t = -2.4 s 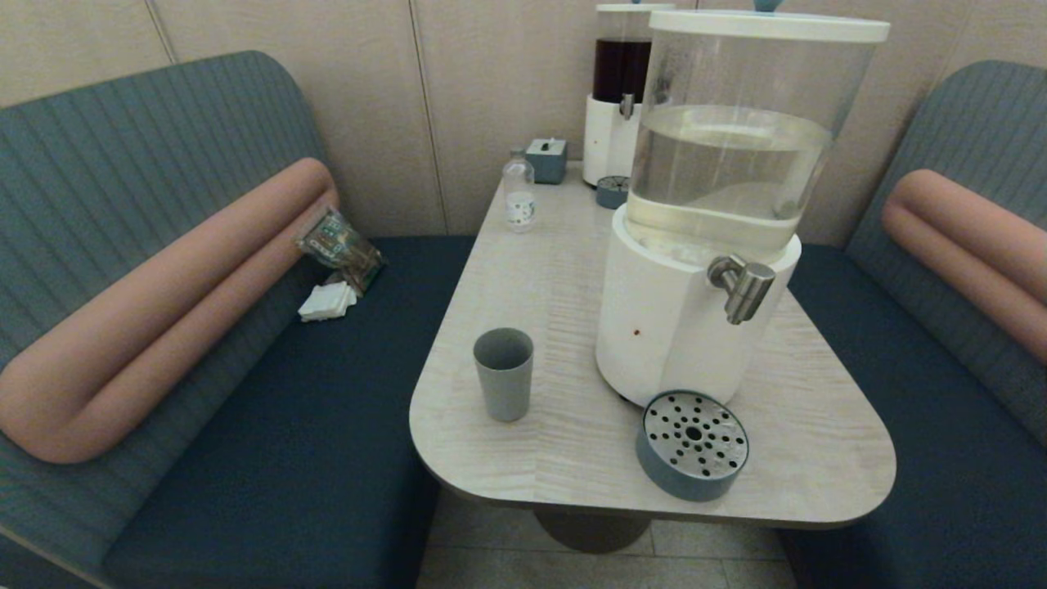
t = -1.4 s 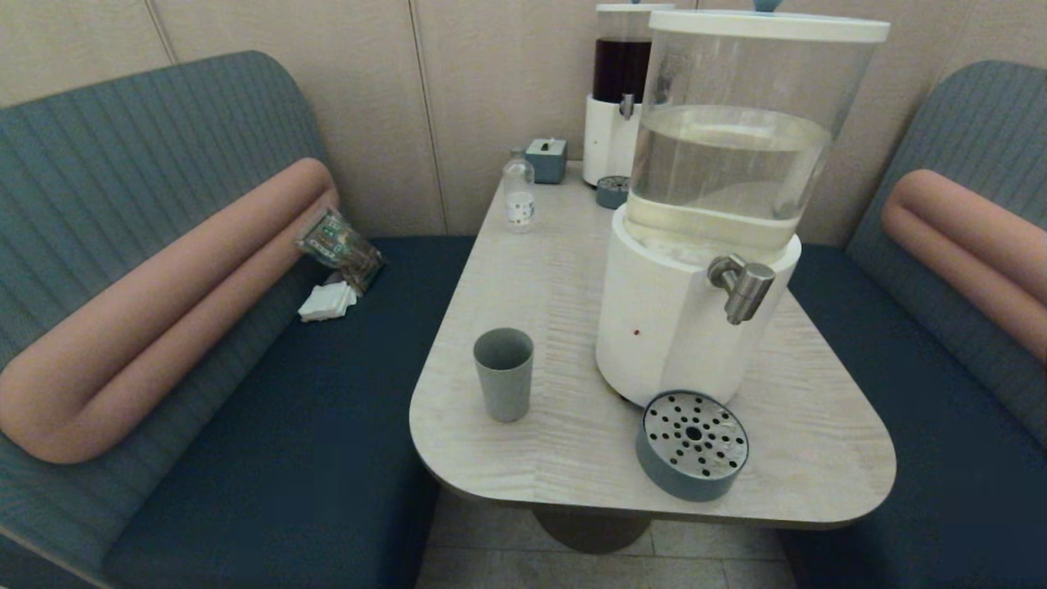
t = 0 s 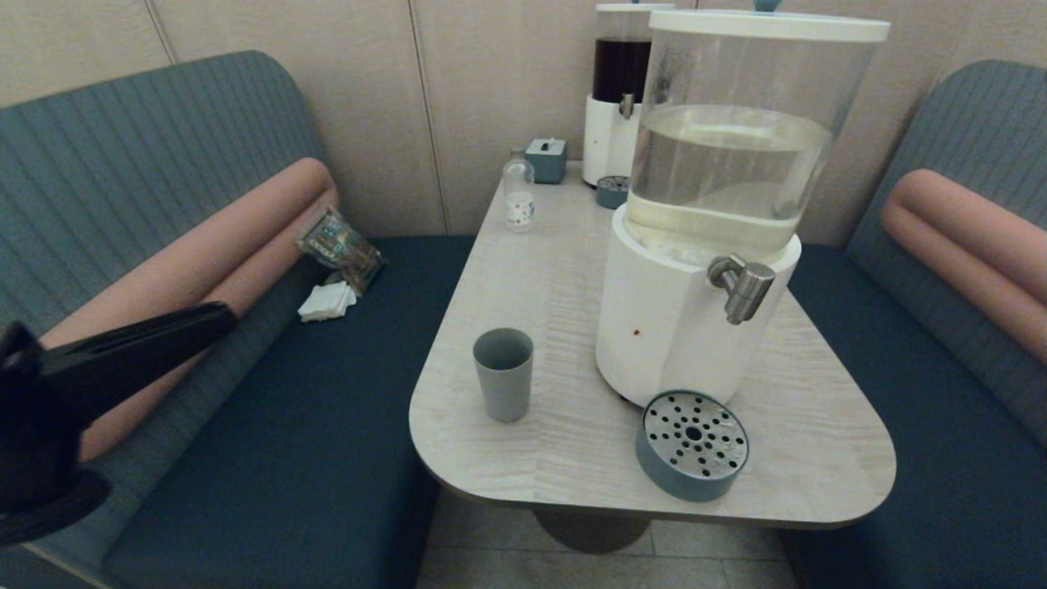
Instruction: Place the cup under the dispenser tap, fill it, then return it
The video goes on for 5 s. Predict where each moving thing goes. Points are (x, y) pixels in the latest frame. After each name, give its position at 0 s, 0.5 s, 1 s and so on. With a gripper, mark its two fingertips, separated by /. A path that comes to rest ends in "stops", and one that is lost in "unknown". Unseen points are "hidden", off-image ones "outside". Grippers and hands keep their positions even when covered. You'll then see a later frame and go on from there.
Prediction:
grey plastic cup: (504, 375) (504, 375) (504, 375) (504, 375) (504, 375) (504, 374) (505, 372) (502, 364) (514, 358) (578, 357) (655, 362)
robot's left gripper: (219, 306)/(221, 309) (354, 273)/(380, 313) (402, 308)/(428, 360) (424, 352)/(443, 406) (442, 352)/(460, 404) (481, 347)/(500, 400) (504, 339)/(528, 387) (513, 339)/(531, 367) (515, 342)/(533, 372) (591, 328)/(616, 368) (667, 338)/(699, 383)

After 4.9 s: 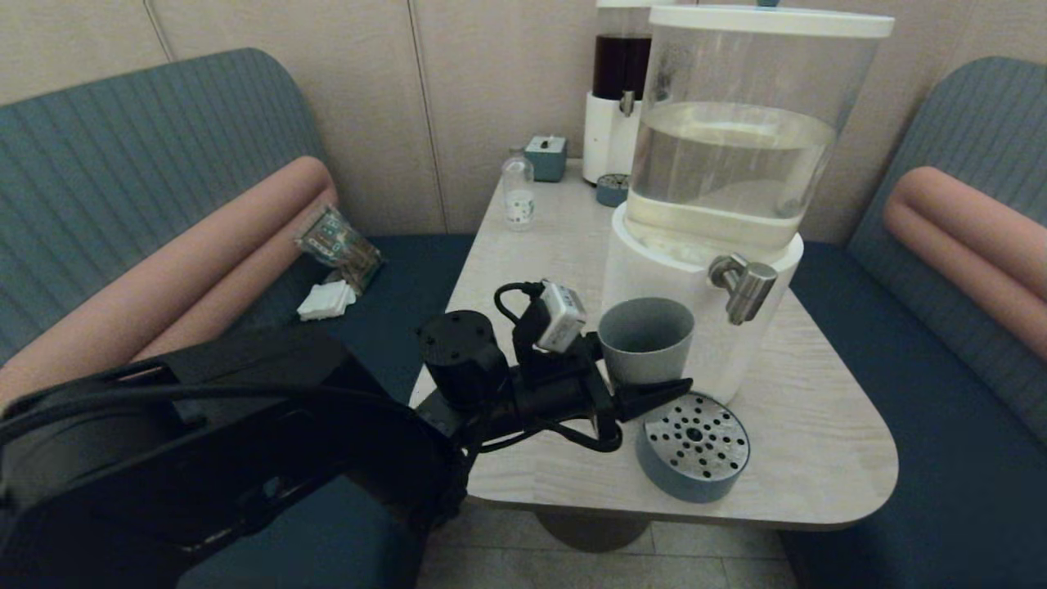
grey plastic cup: (646, 357) (678, 373) (697, 375) (706, 382) (715, 388) stops
robot's left gripper: (652, 330)/(683, 373) (690, 351)/(722, 396) (703, 347)/(733, 388) (700, 362)/(729, 401) (695, 363)/(733, 416) (687, 362)/(729, 419) (657, 367)/(704, 430) (568, 386)/(600, 432) (417, 280)/(418, 281) (31, 198)/(33, 198) outside

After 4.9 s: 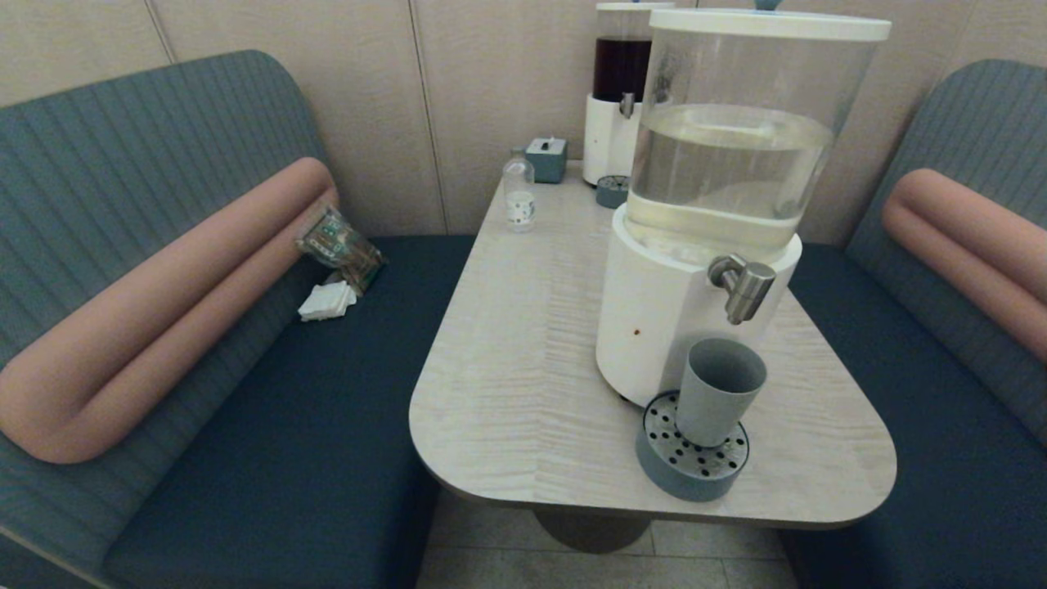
robot's right gripper: outside outside outside outside outside outside (962, 180)/(964, 180) (844, 236)/(845, 236) (805, 244)/(806, 243) (780, 235)/(781, 234) (756, 239)/(757, 239)

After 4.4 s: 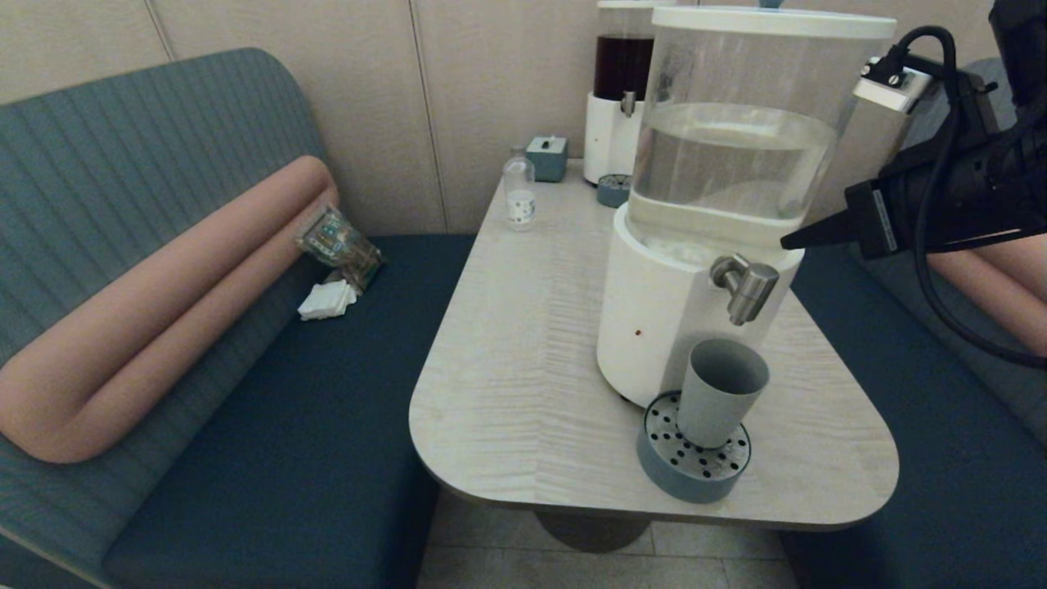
robot's right gripper: (786, 234)/(787, 233) (759, 237)/(761, 236) (740, 247)/(741, 247) (728, 252)/(729, 251) (723, 257)/(724, 256) (719, 259)/(720, 258) (719, 260)/(720, 259) (721, 260)/(722, 259) (715, 261)/(716, 260) (719, 260)/(720, 259) (750, 252)/(752, 251)

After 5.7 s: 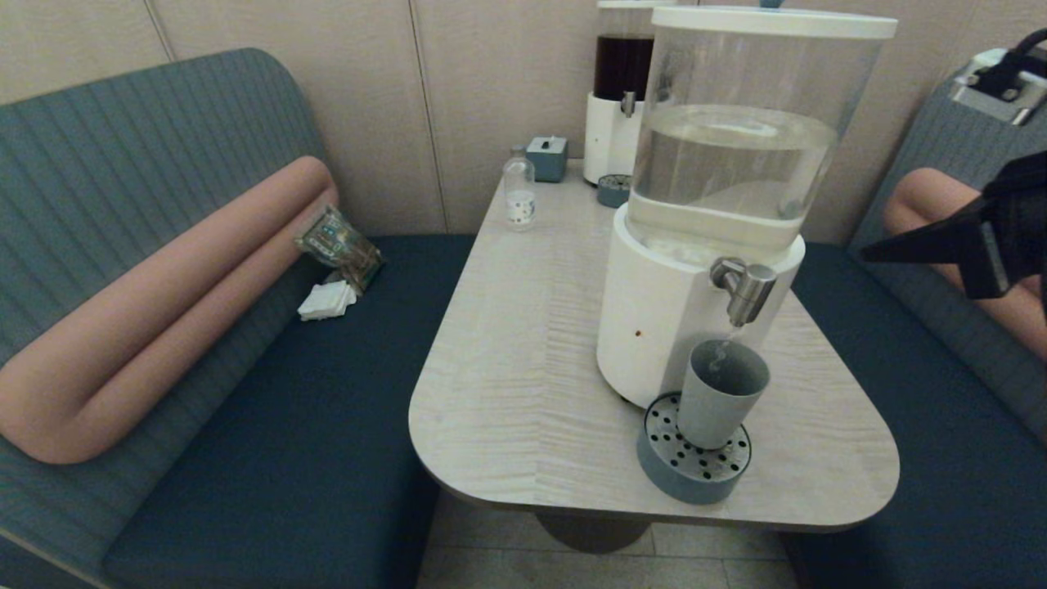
robot's left gripper: outside outside outside outside outside outside outside outside outside (255, 6)/(255, 2) (526, 178)/(527, 175)
robot's right gripper: (862, 245)/(864, 244) outside outside outside outside outside outside stops

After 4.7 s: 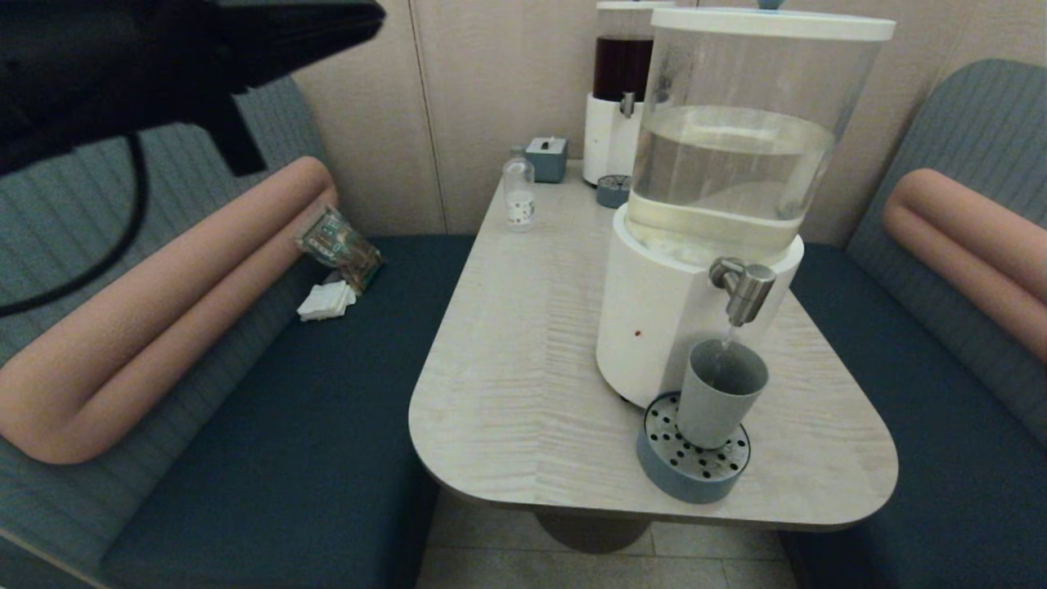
robot's left gripper: (374, 17)/(373, 13) (556, 245)/(557, 242) (643, 311)/(644, 309) (695, 306)/(697, 304) (702, 298)/(704, 296) (703, 267)/(704, 266) (706, 278)/(707, 277) (711, 273)/(712, 271) (716, 269)/(717, 268) (720, 267)/(721, 266) (724, 262)/(725, 261)

